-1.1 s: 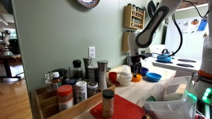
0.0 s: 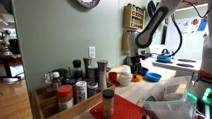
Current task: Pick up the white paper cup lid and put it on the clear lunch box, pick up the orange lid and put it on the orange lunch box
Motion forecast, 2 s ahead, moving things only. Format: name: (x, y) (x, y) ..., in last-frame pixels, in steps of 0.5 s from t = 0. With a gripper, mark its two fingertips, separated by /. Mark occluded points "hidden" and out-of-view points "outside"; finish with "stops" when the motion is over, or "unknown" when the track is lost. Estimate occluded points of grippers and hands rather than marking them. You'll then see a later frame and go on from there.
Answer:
gripper: (139, 75)/(135, 78) (139, 75)/(135, 78) (139, 74)/(135, 77) (139, 67)/(134, 70) (141, 56)/(137, 58)

